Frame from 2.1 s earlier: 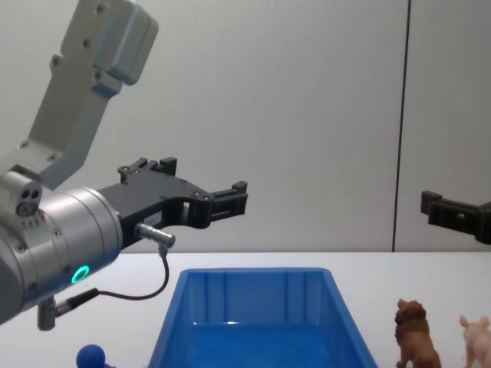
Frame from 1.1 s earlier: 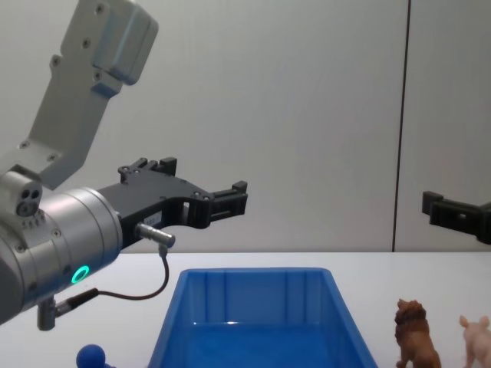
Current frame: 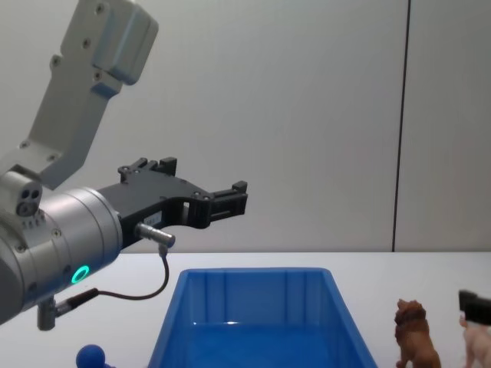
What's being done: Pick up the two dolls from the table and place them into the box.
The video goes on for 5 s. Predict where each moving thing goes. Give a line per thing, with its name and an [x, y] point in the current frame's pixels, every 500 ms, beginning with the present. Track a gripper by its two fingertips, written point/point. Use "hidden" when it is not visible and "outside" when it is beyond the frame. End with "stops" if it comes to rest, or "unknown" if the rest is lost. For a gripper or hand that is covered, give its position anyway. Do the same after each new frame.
pink toy pig: [481, 345] [481, 345] [479, 329] [477, 313] [423, 272] [369, 231] [299, 237] [261, 342] [255, 366] stops
right gripper: [463, 300]/[489, 287] [460, 344]/[489, 330] [466, 336]/[489, 325] [472, 328]/[489, 320] [416, 287]/[436, 279] [360, 246]/[380, 238] [290, 252]/[310, 243] [255, 270]/[300, 258] [284, 258]/[342, 243] [334, 254]/[399, 237] [378, 295]/[449, 277]

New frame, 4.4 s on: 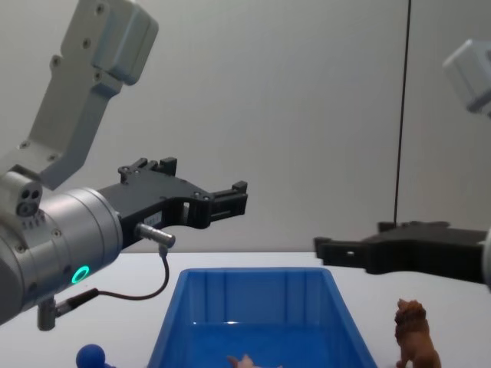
brown toy lion: [417, 343] [417, 343] [417, 343] [416, 343] [412, 341] [404, 310] [353, 249] [326, 288] [300, 335] [295, 345] [295, 345]
right gripper: [318, 248]/[382, 230] [372, 278]/[442, 261] [394, 337]/[466, 321] [396, 366]/[462, 360] [406, 364]/[438, 352] [402, 330]/[430, 321] [350, 269]/[375, 259] [310, 257]/[351, 245] [272, 249]/[330, 234] [301, 238]/[366, 223] [349, 236]/[418, 224]

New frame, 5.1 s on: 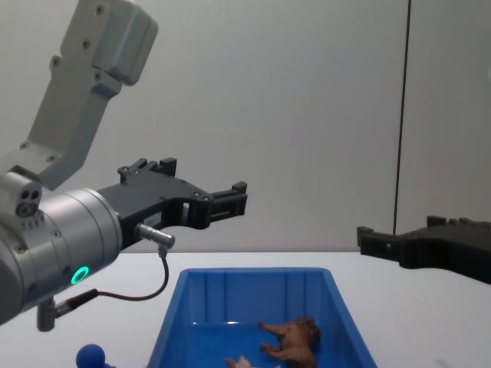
blue toy figure: [94, 366] [94, 366] [94, 366] [94, 366] hidden hidden hidden [117, 307] [156, 318] [195, 330] [226, 339]
left gripper: [170, 163]/[241, 187] [141, 186]/[212, 208] [91, 232]/[165, 249] [65, 284]/[139, 301] [62, 321]/[131, 338] [76, 307]/[129, 320] [91, 294]/[126, 302] [110, 275]/[134, 280] [149, 234]/[187, 245] [188, 194]/[241, 209] [219, 162]/[283, 181]
right gripper: [361, 236]/[432, 224] [375, 236]/[447, 225] [379, 236]/[450, 225] stops

